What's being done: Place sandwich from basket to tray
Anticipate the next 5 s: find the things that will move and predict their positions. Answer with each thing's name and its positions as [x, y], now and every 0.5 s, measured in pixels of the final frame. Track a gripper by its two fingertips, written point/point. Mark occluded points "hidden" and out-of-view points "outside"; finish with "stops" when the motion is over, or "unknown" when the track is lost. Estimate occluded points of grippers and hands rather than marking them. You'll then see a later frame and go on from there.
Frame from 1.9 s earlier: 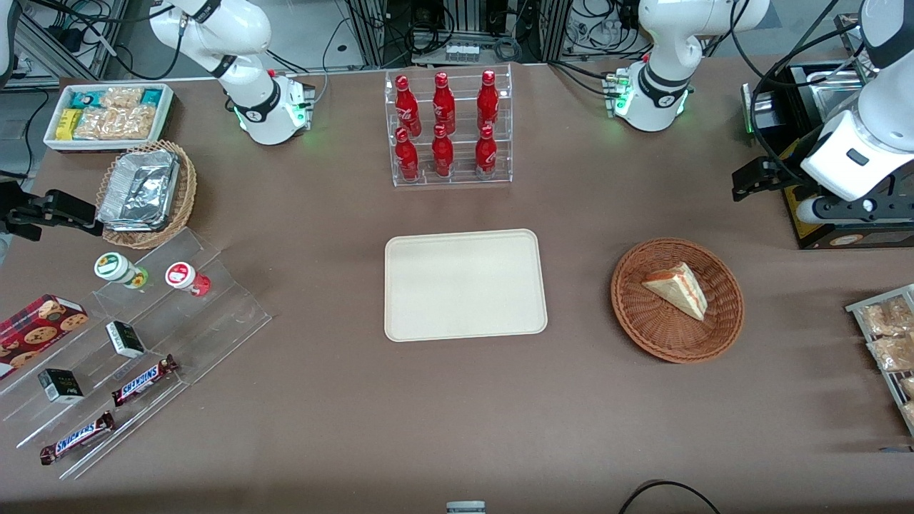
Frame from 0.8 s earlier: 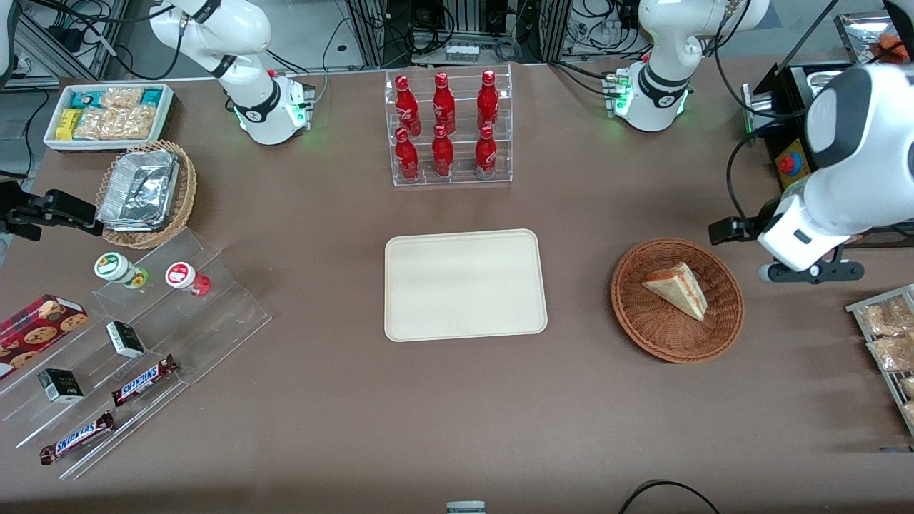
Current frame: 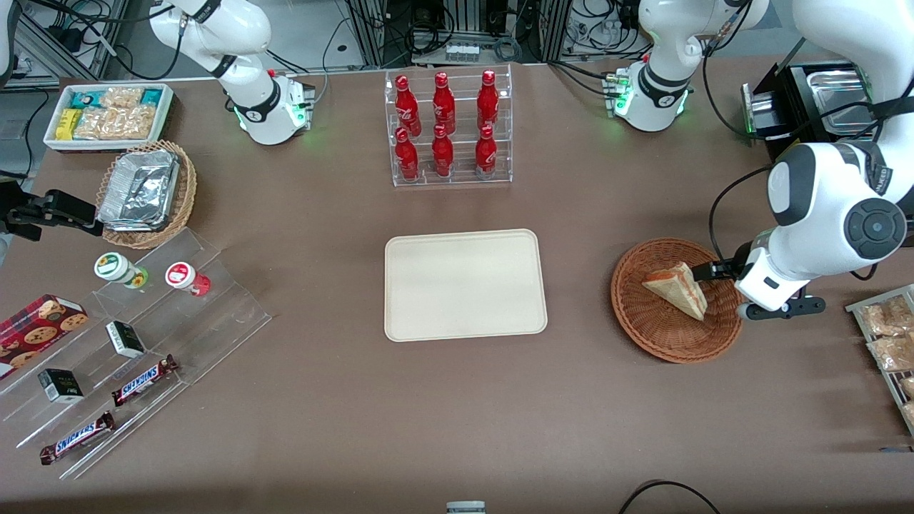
triangular sandwich: [678, 290] [678, 290] [678, 290] [678, 290] [678, 290] [678, 290] [665, 291] [622, 293] [579, 295] [528, 293] [470, 289]
gripper: [698, 277]/[742, 271] [695, 292]/[729, 269] [689, 297]/[714, 267] [679, 297]/[699, 265] [672, 295]/[690, 263] [668, 293]/[683, 267] [673, 286]/[679, 276] [650, 278]/[654, 273] [583, 272]/[590, 269] [511, 276]/[518, 275] [467, 271]/[474, 271]

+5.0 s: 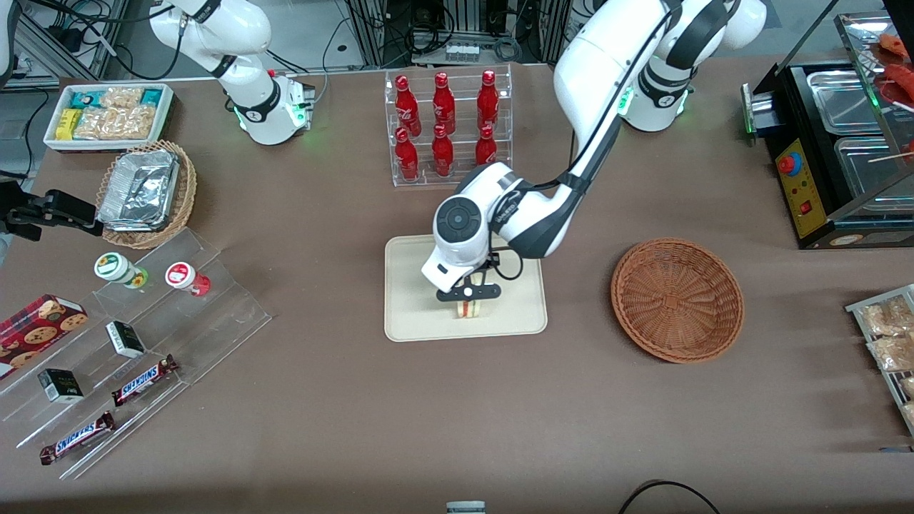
gripper: [466, 271]/[473, 270] [461, 269]/[467, 268] [461, 268]/[467, 267] [453, 268]/[473, 265] [442, 267]/[480, 261] [440, 250]/[483, 244] [471, 265]/[516, 260] [536, 278]/[585, 275] [539, 273]/[588, 270] [567, 260]/[618, 255] [627, 257]/[679, 255]

